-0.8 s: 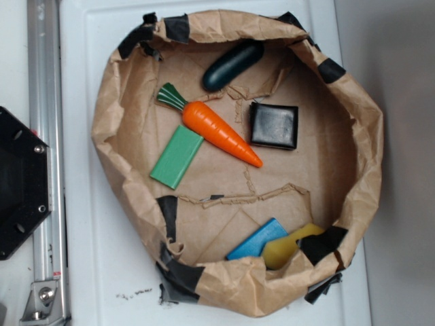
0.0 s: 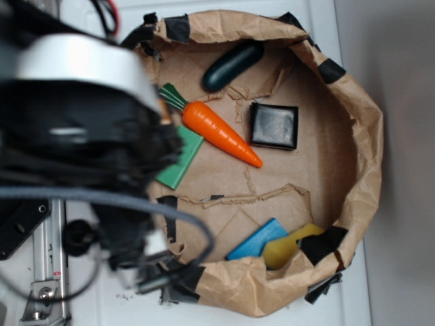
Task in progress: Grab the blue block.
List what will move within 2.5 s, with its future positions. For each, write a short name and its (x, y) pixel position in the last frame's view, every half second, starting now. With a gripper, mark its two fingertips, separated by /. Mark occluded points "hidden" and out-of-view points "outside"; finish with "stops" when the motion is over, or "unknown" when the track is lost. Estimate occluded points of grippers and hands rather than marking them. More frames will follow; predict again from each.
yellow sponge: (294, 248) (294, 248) (294, 248) (299, 253) hidden (307, 236)
robot gripper: (160, 129)/(150, 197) (218, 146)/(208, 200) (255, 207)/(243, 255) (267, 226)/(260, 268) (275, 234)/(271, 268) (268, 223)/(258, 257)

